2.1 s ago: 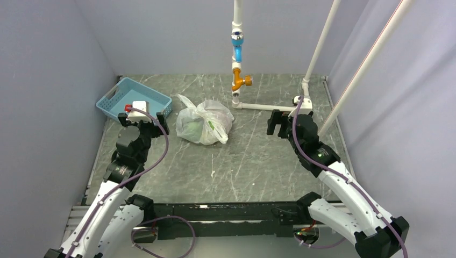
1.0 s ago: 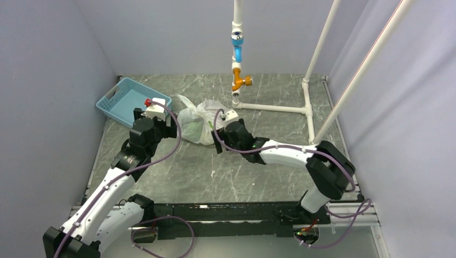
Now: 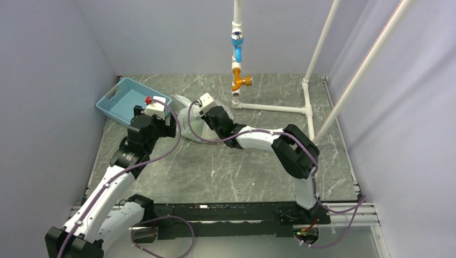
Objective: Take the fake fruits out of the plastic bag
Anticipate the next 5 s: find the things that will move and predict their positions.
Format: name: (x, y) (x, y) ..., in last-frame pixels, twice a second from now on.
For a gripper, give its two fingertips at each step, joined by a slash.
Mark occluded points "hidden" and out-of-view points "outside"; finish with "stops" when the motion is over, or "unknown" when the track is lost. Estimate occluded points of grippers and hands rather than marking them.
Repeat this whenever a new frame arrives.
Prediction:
white plastic bag of fake fruits: (204, 122) (210, 131) (217, 142) (223, 151) (225, 153) (225, 154) (226, 154) (228, 152) (228, 152) stops
robot's left gripper: (151, 115)/(173, 120) (171, 116)/(190, 123) (209, 127)/(220, 137) (214, 140)/(221, 149) (215, 141)/(215, 141) (215, 141)/(215, 141) (215, 141)/(215, 141) (209, 135)/(209, 135) stops
robot's right gripper: (208, 117)/(212, 114) (217, 128)/(217, 128) (232, 145)/(232, 145) (234, 151)/(234, 151) (230, 149)/(244, 143) (224, 140)/(234, 136) (231, 137)/(231, 136) (254, 134)/(254, 134) (253, 134)/(261, 133) (231, 138)/(244, 129) (234, 142)/(238, 139)

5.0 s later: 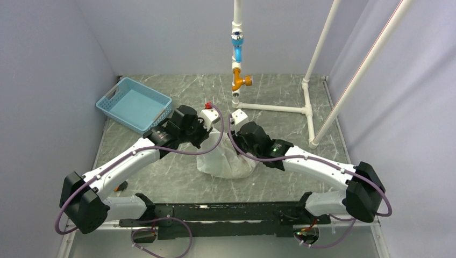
robot's left gripper: (208, 136)/(208, 136) (206, 128)/(218, 143) (212, 133)/(221, 145) (215, 135)/(215, 135) (219, 142)/(223, 149) (219, 141)/(219, 141) (218, 137)/(218, 137) (206, 127)/(213, 134) (207, 127)/(220, 141) (209, 131)/(209, 131) (199, 124)/(199, 124)
robot's right gripper: (233, 142)/(239, 138) (229, 146)/(230, 146) (226, 149)/(226, 148) (233, 148)/(237, 145) (229, 150)/(236, 145) (229, 150)/(240, 142) (247, 139)/(247, 139) (245, 142)/(245, 142) (235, 148)/(235, 148) (243, 147)/(243, 147) (251, 151)/(255, 151)

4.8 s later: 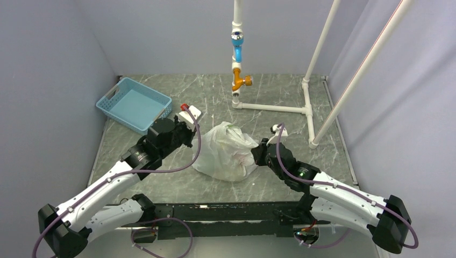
white plastic bag of fake fruits: (224, 152) (224, 152) (224, 153) (224, 149) (222, 152) (214, 153) (212, 154) (215, 138) (216, 139) (215, 147) (216, 148)
robot's left gripper: (199, 126)/(199, 126) (200, 124)/(213, 136) (211, 132)/(213, 134) (203, 127)/(203, 127) (193, 123)/(207, 134) (192, 105)/(213, 112) (205, 113)/(219, 115) (191, 94)/(191, 94) (184, 116)/(184, 116) (185, 134)/(185, 134) (185, 139)/(185, 139)
robot's right gripper: (252, 149)/(253, 149) (241, 145)/(255, 138) (233, 143)/(242, 137) (256, 138)/(256, 138) (245, 142)/(245, 142) (236, 144)/(236, 144) (236, 146)/(237, 146) (248, 126)/(249, 126) (250, 122)/(252, 122) (247, 140)/(264, 135) (239, 126)/(262, 127)

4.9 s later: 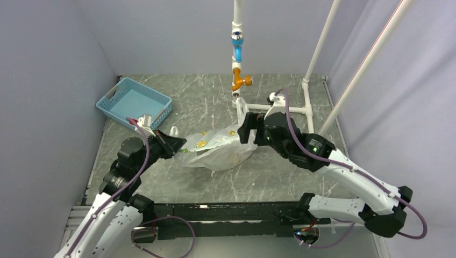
white plastic bag of fake fruits: (216, 148) (215, 148) (219, 142) (215, 131) (215, 145) (213, 148) stops
robot's left gripper: (185, 139)/(185, 139) (185, 141)/(185, 141) (180, 131)/(180, 131) (171, 100)/(171, 100) (160, 148)/(174, 143) (170, 145)/(181, 149) (213, 139)/(230, 149) (202, 145)/(221, 151) (193, 155)/(208, 143) (198, 150)/(204, 138) (192, 159)/(193, 158)
robot's right gripper: (239, 130)/(261, 130) (243, 122)/(251, 123) (262, 117)/(262, 117) (261, 97)/(261, 97) (254, 140)/(254, 140) (248, 147)/(248, 146) (245, 149)/(250, 146) (254, 136)/(270, 127) (231, 122)/(246, 108) (225, 124)/(241, 109) (215, 144)/(229, 127)

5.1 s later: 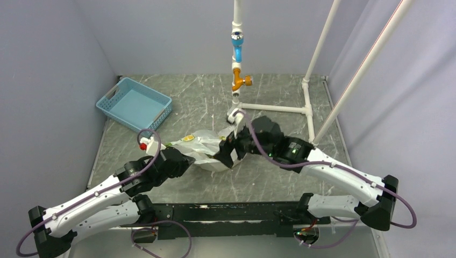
robot's left gripper: (193, 159)/(193, 159) (200, 168)/(200, 168) (202, 170)/(202, 170) (202, 170)/(202, 170) (201, 170)/(201, 170) (198, 176)/(198, 176) (196, 186)/(196, 186) (197, 176)/(209, 175) (194, 161)/(204, 166) (193, 144)/(209, 146) (188, 151)/(204, 151)
robot's right gripper: (214, 156)/(226, 139) (246, 166)/(248, 164) (219, 146)/(236, 128) (206, 155)/(219, 137) (211, 158)/(222, 140) (217, 138)/(217, 138) (215, 113)/(219, 109) (211, 137)/(229, 123) (213, 160)/(231, 142) (211, 163)/(226, 145) (207, 169)/(221, 149)

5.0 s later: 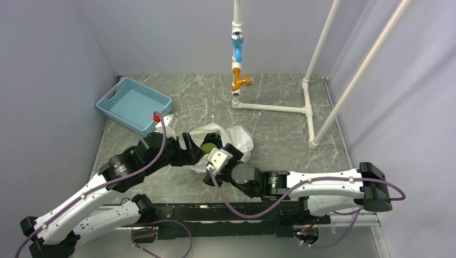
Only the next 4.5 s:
white plastic bag of fake fruits: (212, 149) (212, 149) (212, 151) (212, 153) (215, 157) (216, 155) (218, 160) (218, 161) (217, 162) (216, 165)
robot's left gripper: (188, 152)/(204, 152) (189, 157)/(205, 155) (213, 153)/(222, 152) (226, 154)/(232, 154) (212, 170)/(223, 169) (202, 163)/(217, 163) (203, 182)/(214, 183) (202, 180)/(215, 182) (201, 182)/(214, 183) (199, 183)/(212, 184)
robot's right gripper: (207, 169)/(220, 148) (210, 154)/(211, 152) (225, 152)/(225, 152) (235, 154)/(235, 154) (237, 161)/(237, 161) (240, 156)/(240, 156) (246, 159)/(246, 159) (240, 173)/(259, 164) (222, 155)/(240, 133) (214, 159)/(220, 147)

